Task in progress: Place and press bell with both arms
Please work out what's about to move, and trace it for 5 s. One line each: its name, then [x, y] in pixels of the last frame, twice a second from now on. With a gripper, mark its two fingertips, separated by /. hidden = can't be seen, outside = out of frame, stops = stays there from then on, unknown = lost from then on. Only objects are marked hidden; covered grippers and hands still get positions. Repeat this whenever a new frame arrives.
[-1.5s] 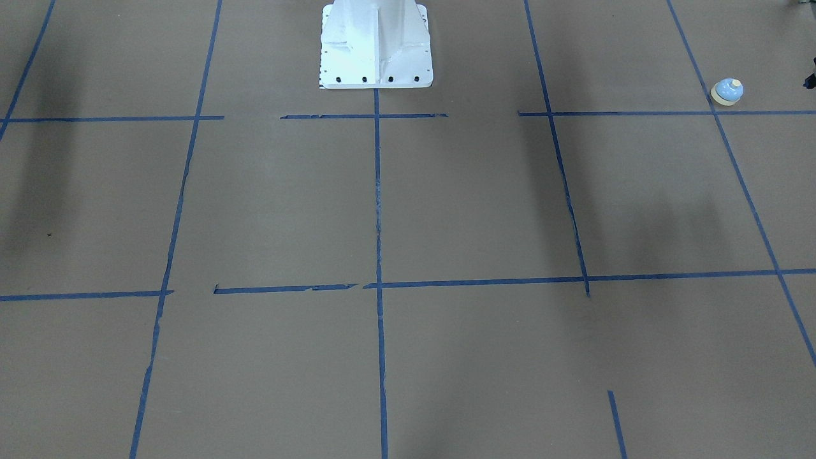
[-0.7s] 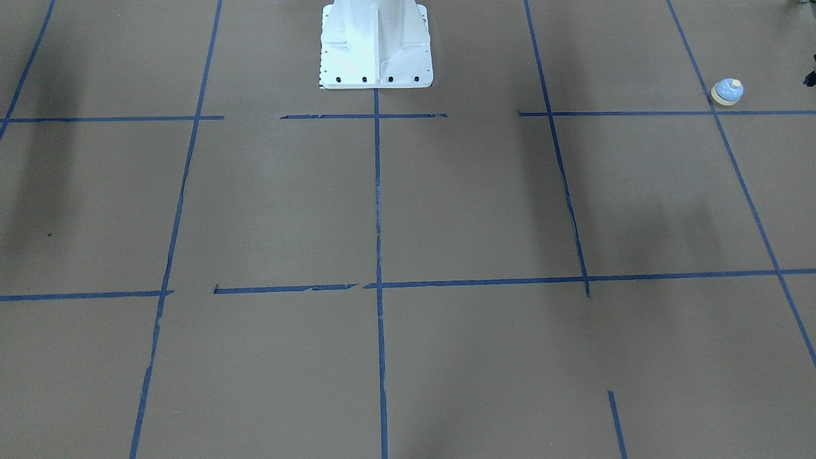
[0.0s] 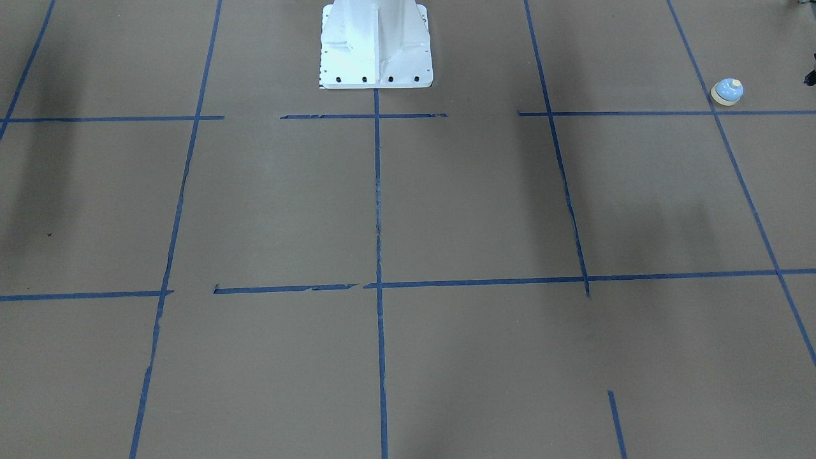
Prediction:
small light-blue bell: [727, 92] [727, 92] [727, 92] [727, 92] [727, 92] [727, 92] [724, 90] [720, 89] [694, 95] [649, 108] [588, 133]
robot's left gripper: outside/[808, 83] outside/[807, 82] outside/[791, 85] [801, 111]/[761, 109] [766, 107]/[730, 107] [749, 102]/[714, 100] [747, 99]/[713, 97] [739, 96]/[712, 95] [711, 89]/[689, 86] [658, 114]/[637, 110] [581, 140]/[559, 139]

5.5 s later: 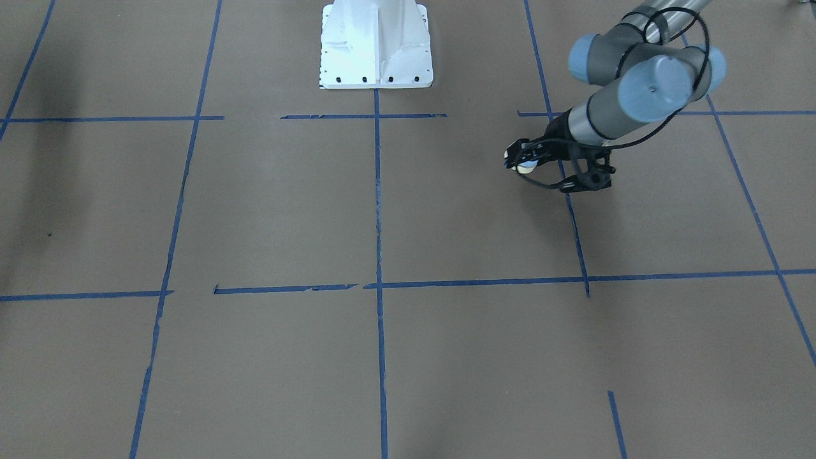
small light-blue bell: [523, 161] hidden hidden hidden hidden hidden [381, 238] stops
robot's left gripper: [504, 180]/[477, 183] [430, 220]/[401, 228] [400, 227]/[371, 236] [397, 236]/[368, 245] [401, 247]/[356, 260] [465, 235]/[418, 244] [578, 204]/[534, 204] [659, 181]/[615, 178] [671, 176]/[627, 173] stops
robot's right gripper: outside outside outside outside outside [17, 159]/outside [194, 184]/[145, 193] [341, 208]/[315, 208] [382, 224]/[382, 224] [385, 231]/[385, 231] [384, 234]/[384, 234]

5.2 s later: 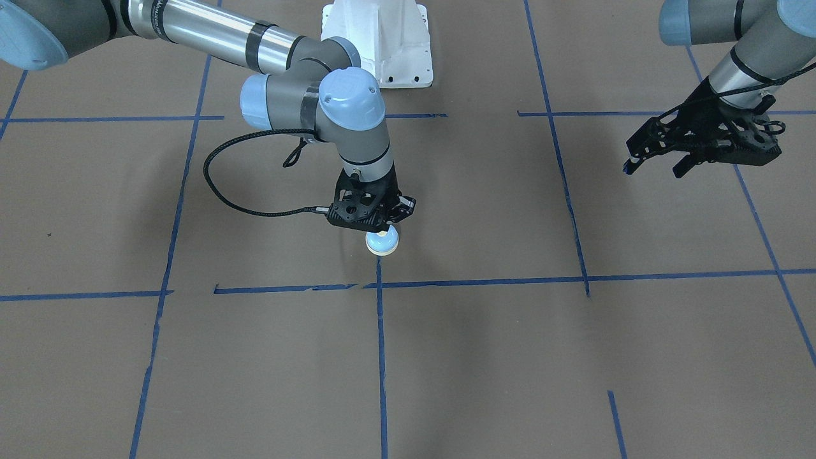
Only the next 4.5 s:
robot's left gripper: [673, 174]/[628, 171] [674, 174]/[630, 170] [711, 174]/[664, 165] [811, 161]/[756, 150] outside outside outside stops
robot's right gripper: [386, 231]/[386, 231] [354, 221]/[354, 221] [204, 210]/[202, 210] [11, 195]/outside outside outside outside outside outside outside

